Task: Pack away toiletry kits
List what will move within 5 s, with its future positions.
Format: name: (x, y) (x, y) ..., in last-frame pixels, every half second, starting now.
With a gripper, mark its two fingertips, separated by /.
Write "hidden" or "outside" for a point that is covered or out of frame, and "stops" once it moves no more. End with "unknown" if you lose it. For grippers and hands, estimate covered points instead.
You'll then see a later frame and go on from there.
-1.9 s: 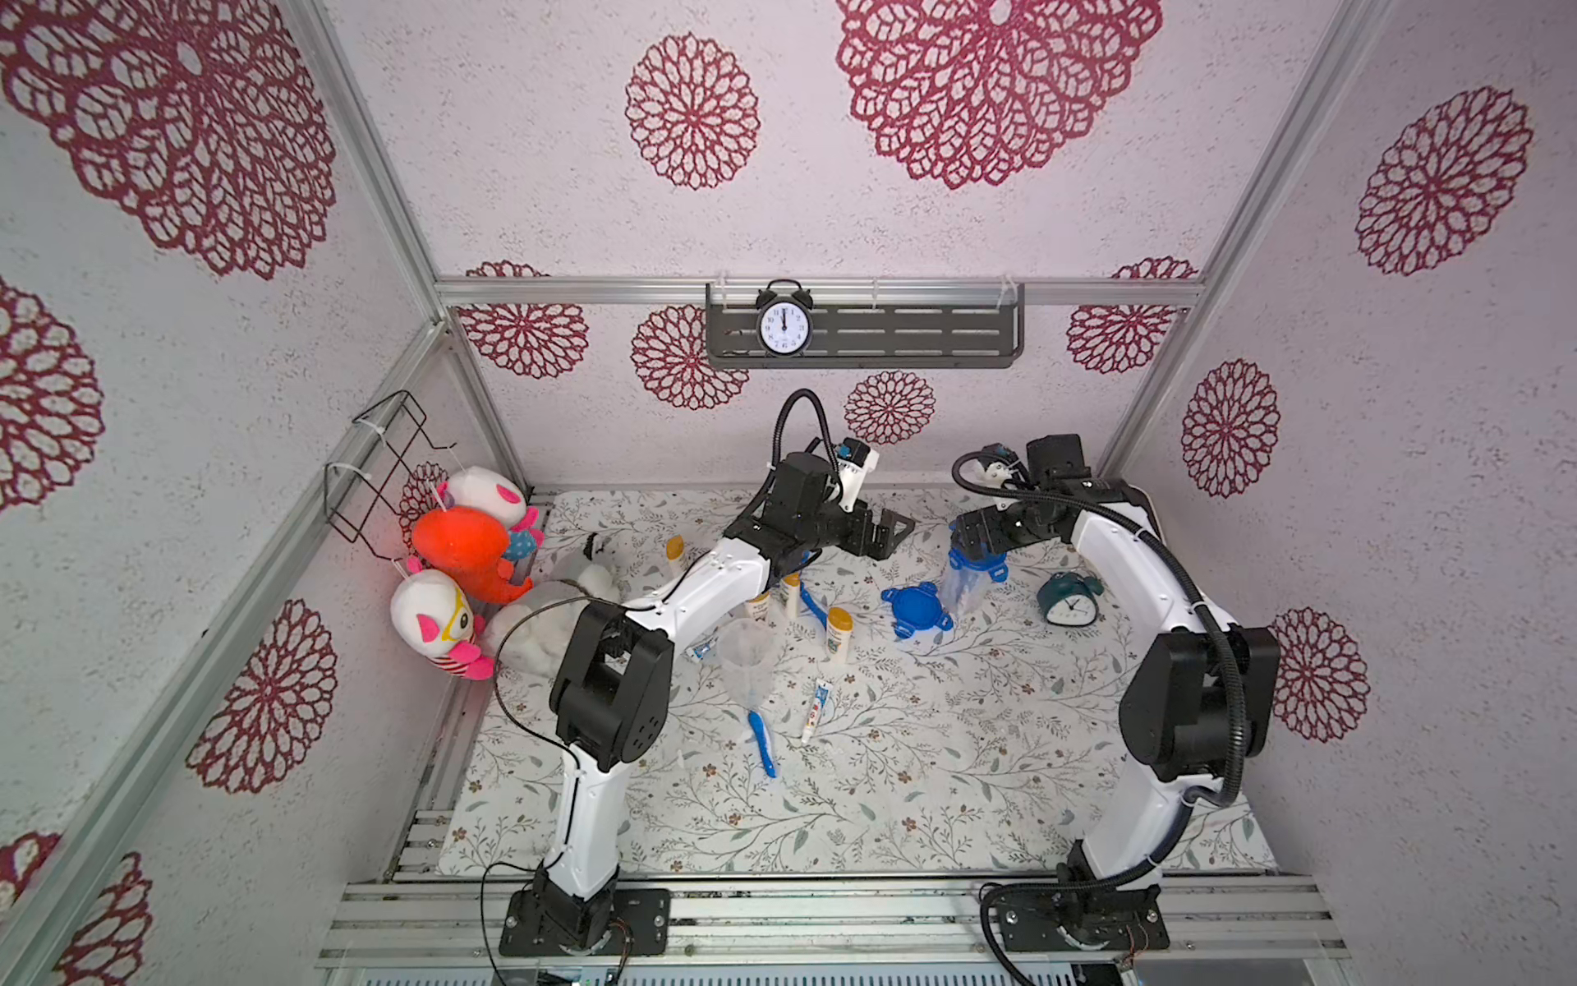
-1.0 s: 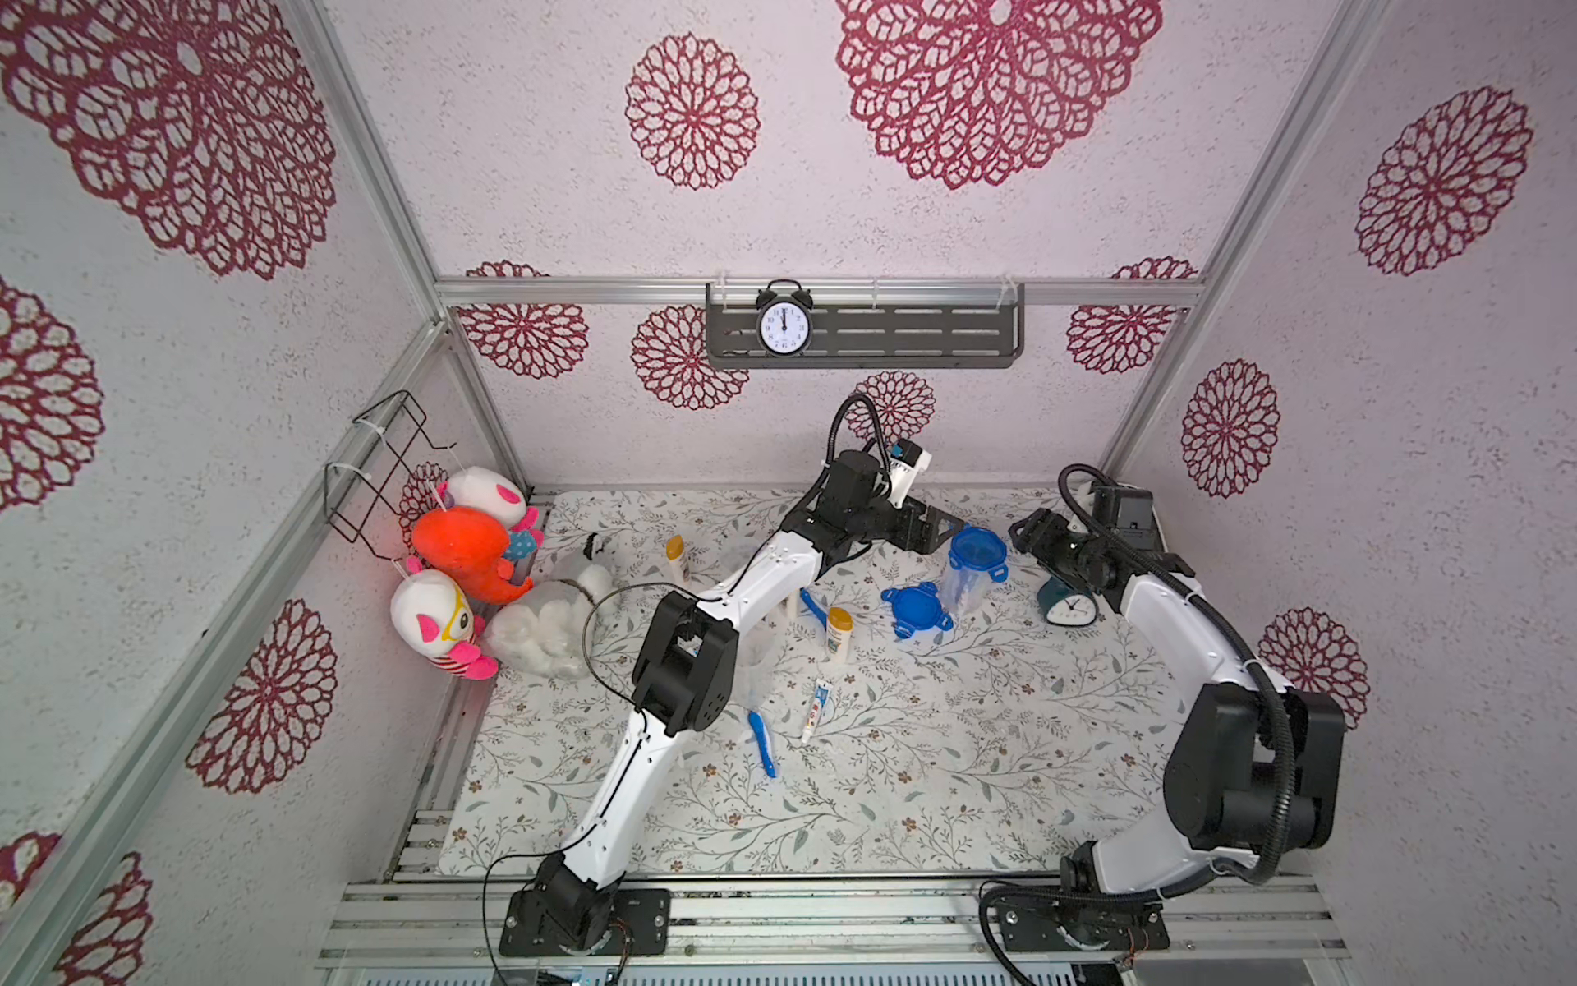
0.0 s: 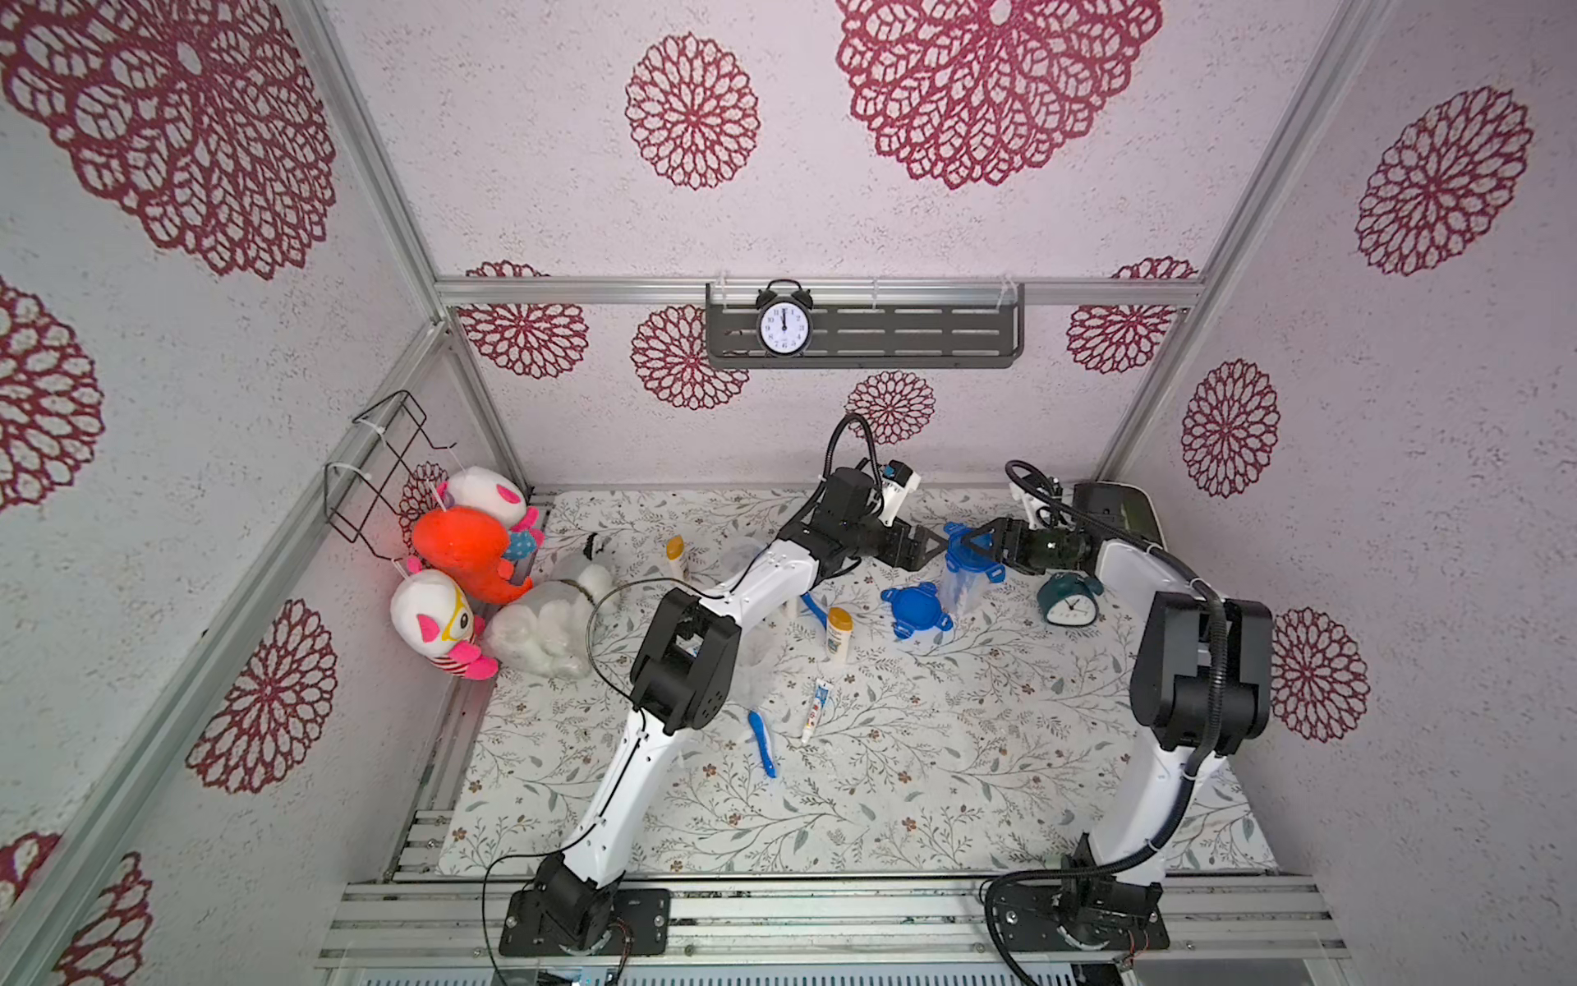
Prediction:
clear container with blue lid: (966, 569) (956, 574) (968, 569) (962, 577) (955, 584) (948, 588) stops
loose blue lid: (917, 609) (917, 609) (917, 609) (906, 612) (896, 614) (888, 615) stops
robot's left gripper: (909, 527)/(945, 543) (895, 513)/(932, 530) (893, 514)/(931, 531) (891, 513)/(930, 530) (886, 514)/(925, 532) (883, 513)/(921, 543) (932, 502)/(974, 545) (930, 532)/(973, 571) (931, 535)/(976, 573) (932, 544)/(978, 579) (928, 551)/(972, 588)
robot's right gripper: (962, 539)/(983, 549) (958, 542)/(974, 552) (964, 536)/(983, 551) (960, 543)/(976, 565) (936, 553)/(950, 577) (952, 527)/(981, 553) (1002, 533)/(1045, 562) (1010, 557)/(1054, 590) (1015, 557)/(1058, 590) stops

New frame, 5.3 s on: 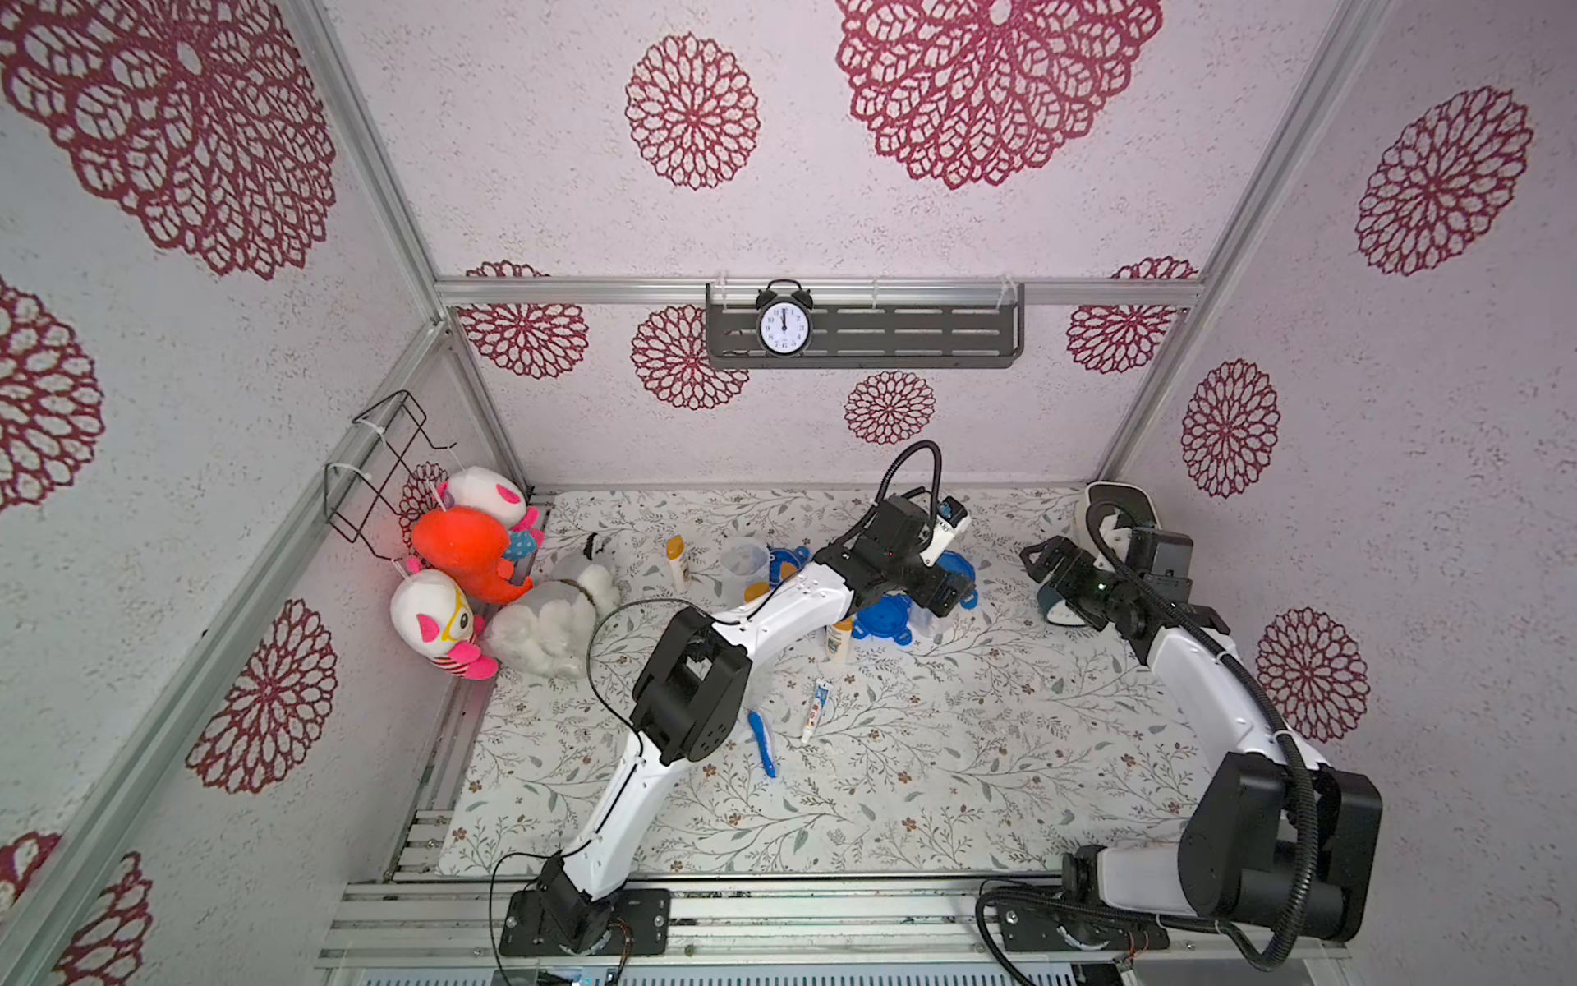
clear container with blue lid: (941, 592) (941, 592) (941, 592) (941, 592) (939, 591) (931, 592) (917, 604) stops
robot's left gripper: (928, 551)/(971, 588) (914, 542)/(957, 573) (892, 501)/(935, 525) (884, 516)/(922, 536) (879, 514)/(919, 535) (869, 509)/(909, 528) (868, 508)/(908, 528) (865, 531)/(905, 552) (864, 560)/(896, 576) stops
robot's right gripper: (1024, 553)/(1065, 588) (1012, 559)/(1051, 589) (998, 543)/(1028, 566) (976, 537)/(994, 553) (951, 551)/(964, 561) (938, 549)/(945, 553) (926, 566)/(931, 569) (928, 540)/(952, 547) (964, 591)/(978, 603) (950, 591)/(966, 613) (942, 593)/(953, 609)

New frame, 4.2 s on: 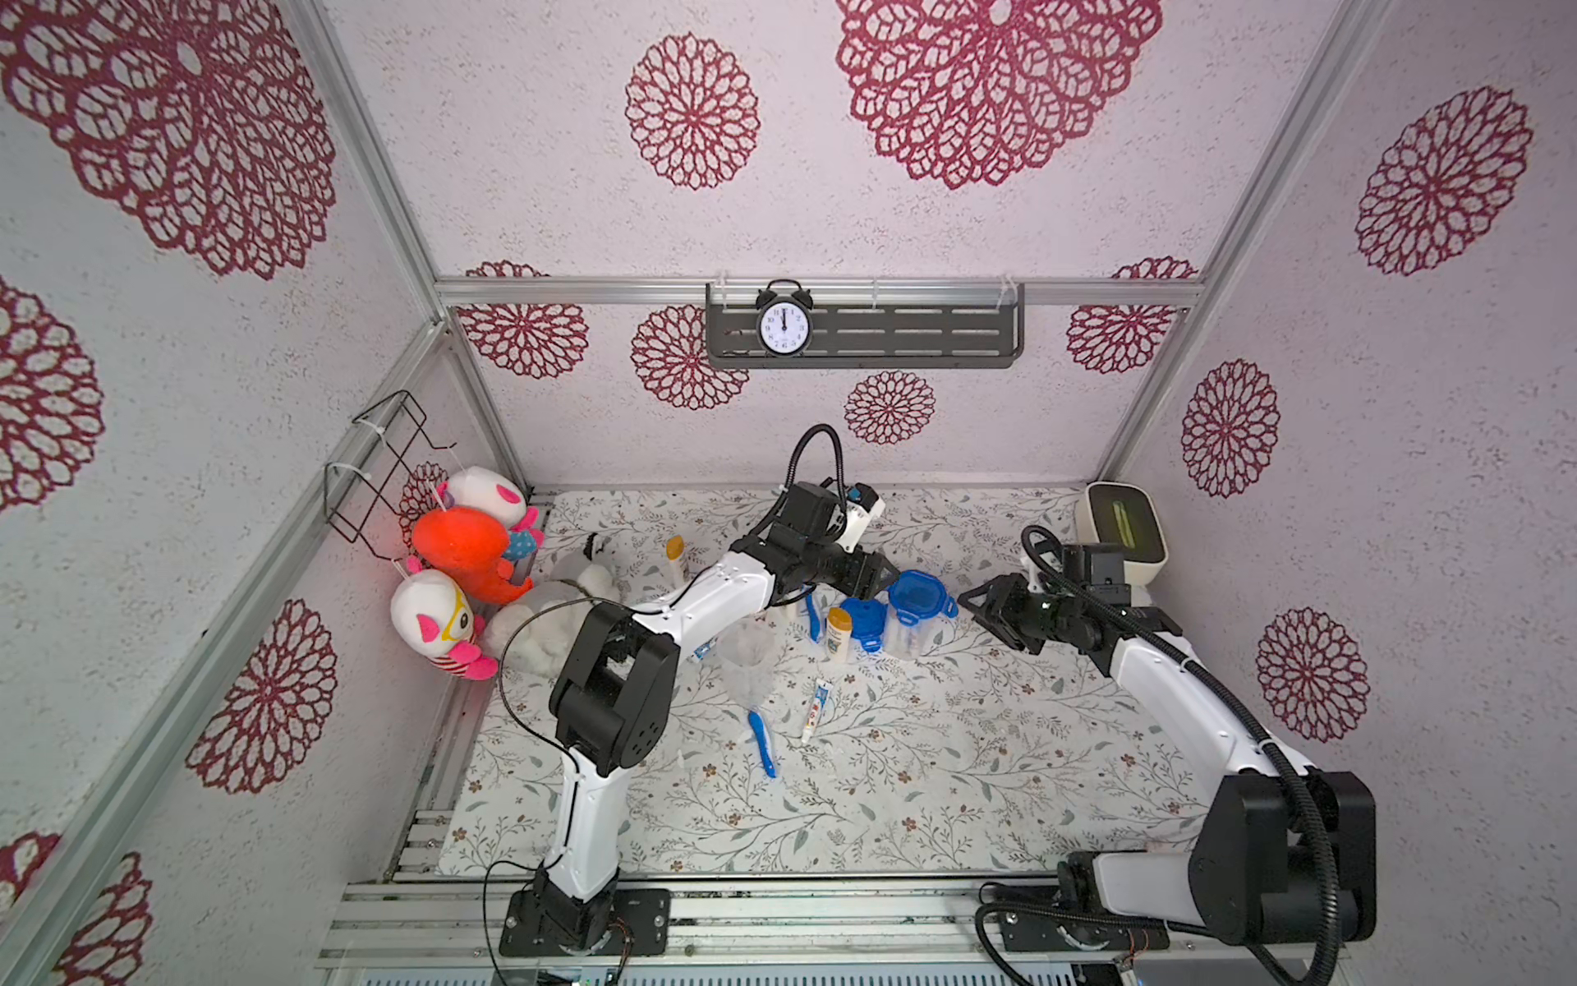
robot's left gripper: (870, 562)/(899, 576) (876, 558)/(901, 570) (877, 561)/(902, 573) (884, 566)/(907, 577) (861, 555)/(887, 566) (832, 528)/(869, 545) (821, 535)/(866, 556) stops
robot's right gripper: (960, 599)/(975, 615) (945, 593)/(960, 616) (940, 591)/(949, 604) (937, 573)/(948, 582) (947, 551)/(1002, 568) (904, 564)/(965, 567) (896, 575)/(957, 576) (889, 584)/(949, 583) (887, 586)/(947, 584) (888, 585)/(947, 583) (907, 583)/(962, 582)

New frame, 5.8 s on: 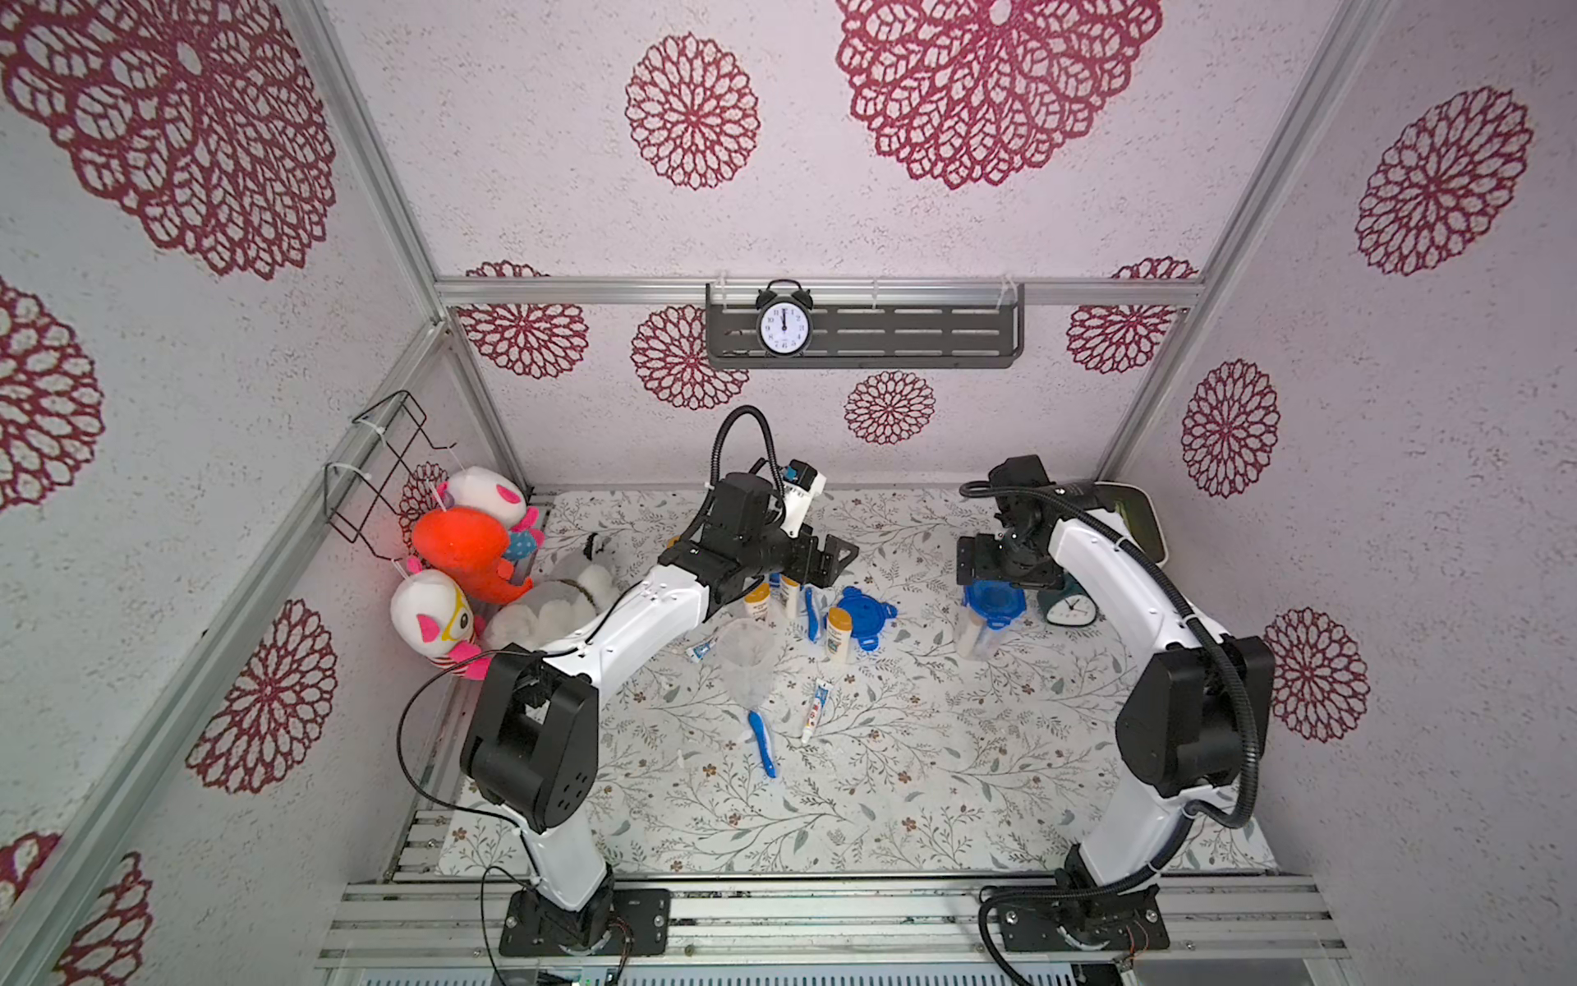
small orange-capped bottle: (838, 631) (838, 631) (838, 631) (838, 631) (838, 631) (810, 615) (776, 594) hidden hidden (747, 668) (751, 666)
robot's left gripper: (811, 531)/(856, 551) (783, 538)/(828, 555) (708, 587)/(753, 599) (688, 632)/(732, 633) (678, 647)/(723, 644) (678, 649)/(720, 645) (665, 646)/(706, 639) (656, 646)/(697, 637) (661, 647)/(701, 639) (637, 633)/(690, 622) (613, 561)/(662, 554)
robot's right gripper: (964, 577)/(1029, 583) (910, 542)/(959, 535) (847, 590)/(875, 579) (832, 616)/(854, 606) (828, 626)/(845, 617) (833, 613)/(845, 606) (782, 585)/(793, 575) (742, 610)/(752, 600) (740, 646)/(750, 635) (735, 654)/(756, 632) (821, 573)/(851, 554)

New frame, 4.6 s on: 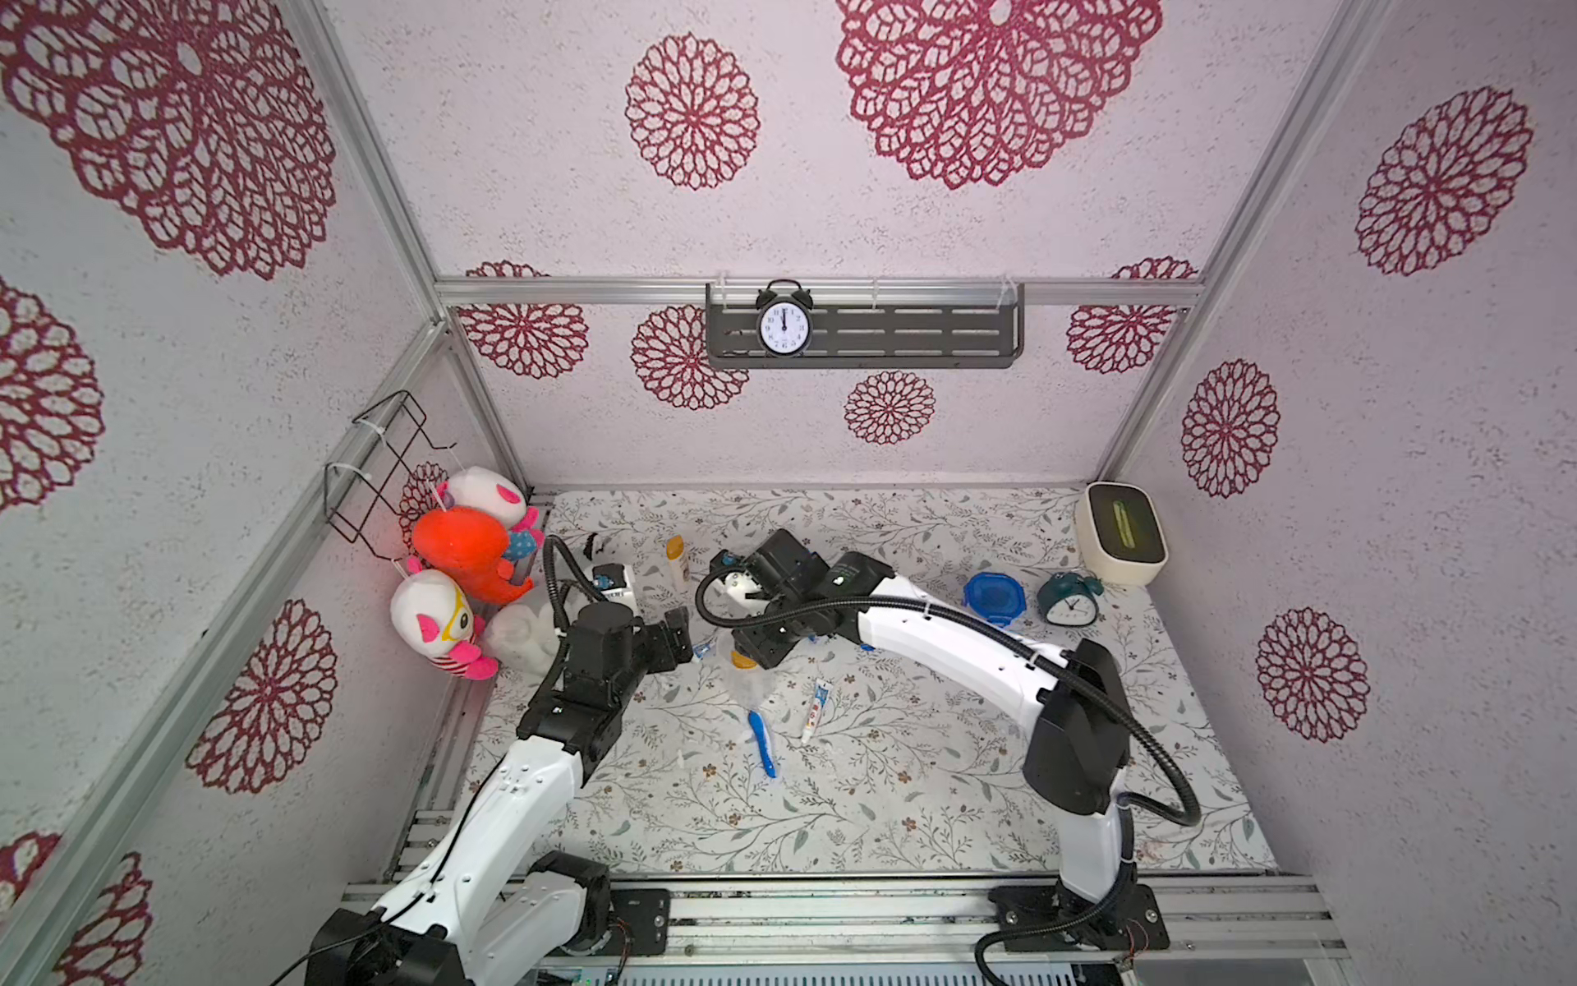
small orange-capped bottle: (678, 560) (678, 560) (678, 560) (678, 562) (697, 567) (723, 578) (752, 606) (754, 606) (756, 606) (761, 604) hidden
robot's left gripper: (629, 621)/(684, 612) (621, 549)/(673, 544) (647, 541)/(680, 539) (670, 555)/(688, 555) (688, 553)/(703, 558) (730, 576)/(742, 591) (746, 605)/(757, 620) (747, 606)/(758, 620) (750, 602)/(760, 616) (759, 598)/(769, 612) (750, 610)/(761, 623)
robot's right gripper: (740, 647)/(763, 624) (837, 574)/(867, 557) (851, 580)/(879, 570) (847, 584)/(875, 578) (855, 584)/(883, 579) (869, 588)/(896, 584) stops

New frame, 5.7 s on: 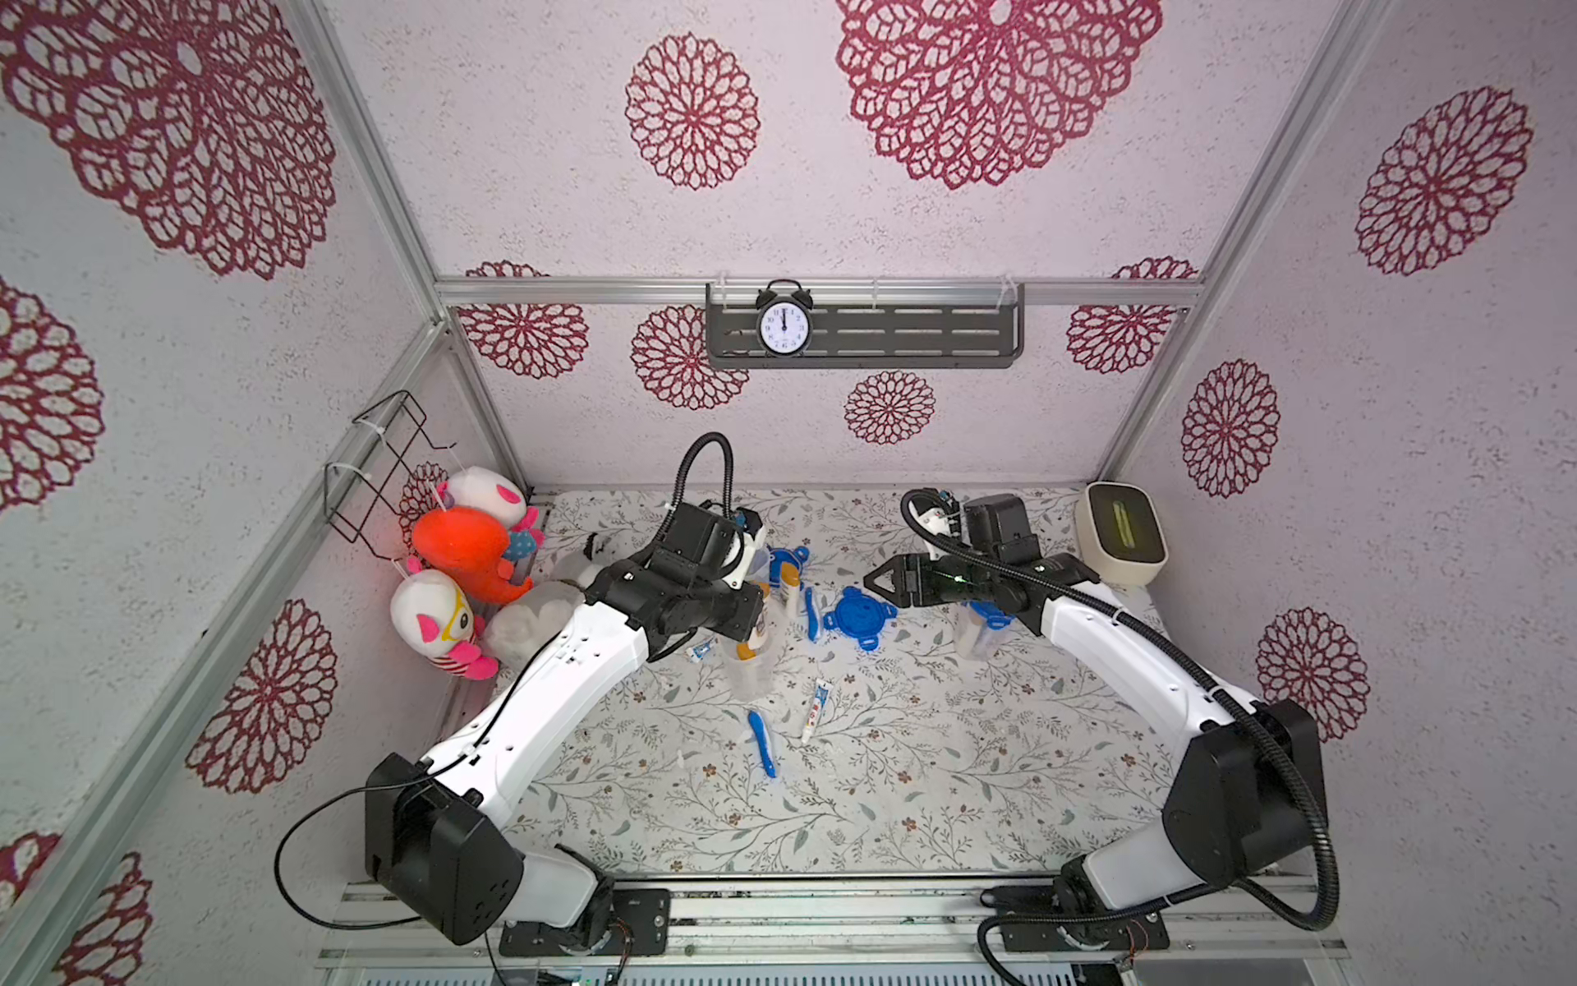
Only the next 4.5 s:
small toothpaste tube: (816, 712) (816, 712) (816, 712) (816, 712) (816, 712) (816, 712) (816, 712) (820, 698) (813, 653) (782, 598)
robot's left gripper: (746, 603)/(762, 609) (749, 611)/(767, 615) (749, 619)/(767, 622) (749, 636)/(767, 639) (736, 614)/(770, 619) (676, 645)/(715, 644) (684, 656)/(723, 656) (683, 653)/(721, 653) (658, 638)/(698, 633) (645, 638)/(680, 628)
robot's right gripper: (866, 581)/(892, 579) (867, 581)/(893, 579) (868, 582)/(894, 581) (870, 582)/(898, 581) (847, 625)/(869, 628) (821, 691)/(843, 702) (812, 700)/(828, 710) (814, 703)/(817, 705) (808, 617)/(812, 617) (779, 593)/(783, 590)

